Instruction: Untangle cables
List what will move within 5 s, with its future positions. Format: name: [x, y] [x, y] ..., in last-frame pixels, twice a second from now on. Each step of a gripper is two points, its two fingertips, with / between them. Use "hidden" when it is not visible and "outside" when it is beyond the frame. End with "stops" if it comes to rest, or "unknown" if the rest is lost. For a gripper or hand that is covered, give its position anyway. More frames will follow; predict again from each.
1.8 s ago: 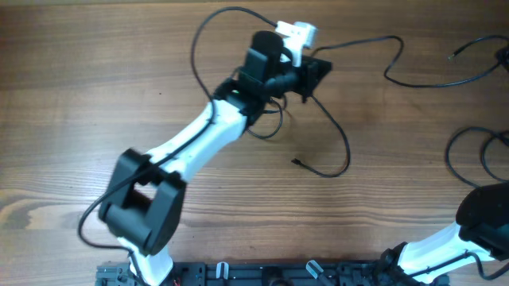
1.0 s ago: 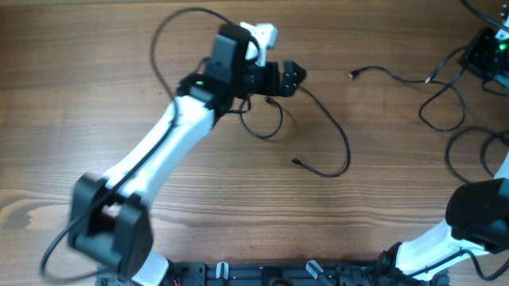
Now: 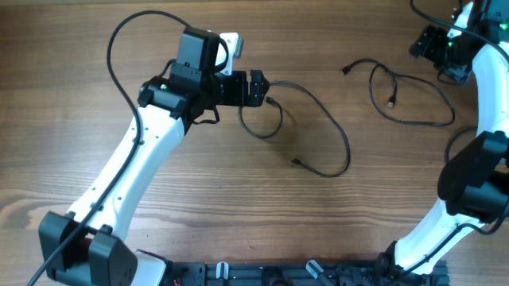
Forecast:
black cable with curled end: [296, 127] [296, 127] [296, 127] [296, 127] [296, 127] [296, 127] [296, 127] [296, 127] [296, 127] [296, 127] [344, 140]
black USB cable: [402, 93] [381, 91] [360, 89] [343, 88] [345, 93] [489, 91] [492, 122] [495, 146] stops
robot's left gripper: [231, 83]/[268, 86] [232, 85]/[268, 87] [232, 86]/[268, 88] [231, 86]/[268, 89] [231, 87]/[268, 89] [231, 87]/[268, 89] [231, 87]/[268, 89] [231, 88]/[268, 90] [200, 85]/[236, 71] [186, 87]/[220, 68] [186, 88]/[220, 70]
robot's right gripper: [411, 47]/[440, 63] [390, 78]/[403, 82] [347, 67]/[352, 70] [331, 81]/[341, 85] [339, 87]/[339, 87] outside outside [500, 56]/outside [307, 82]/[337, 93] [265, 120]/[281, 125] [314, 106]/[315, 106]

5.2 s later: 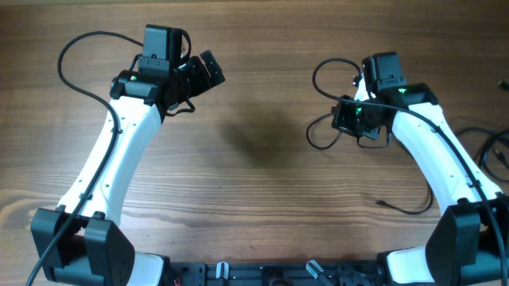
black cable with curled end: [375, 149] hidden hidden hidden [479, 81] [470, 82] [456, 85] [442, 87] stops
robot's right gripper: [336, 124]/[337, 124] outside outside [504, 3]/[504, 4] outside outside [410, 5]/[459, 11] [372, 71]/[426, 69] [362, 118]/[409, 111] [358, 141]/[400, 132] [353, 151]/[393, 143]

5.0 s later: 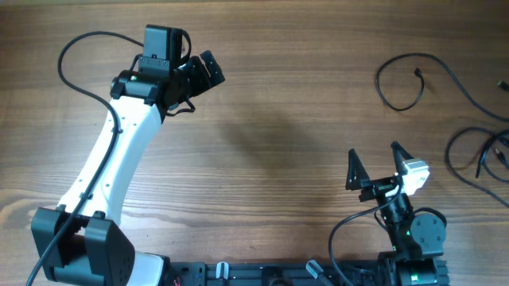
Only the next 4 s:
robot's left gripper: [186, 88]/[220, 69] [186, 88]/[220, 69] [186, 88]/[220, 69] [183, 82]/[218, 64] [130, 113]/[163, 94] [127, 143]/[170, 140] [128, 153]/[170, 150] stops

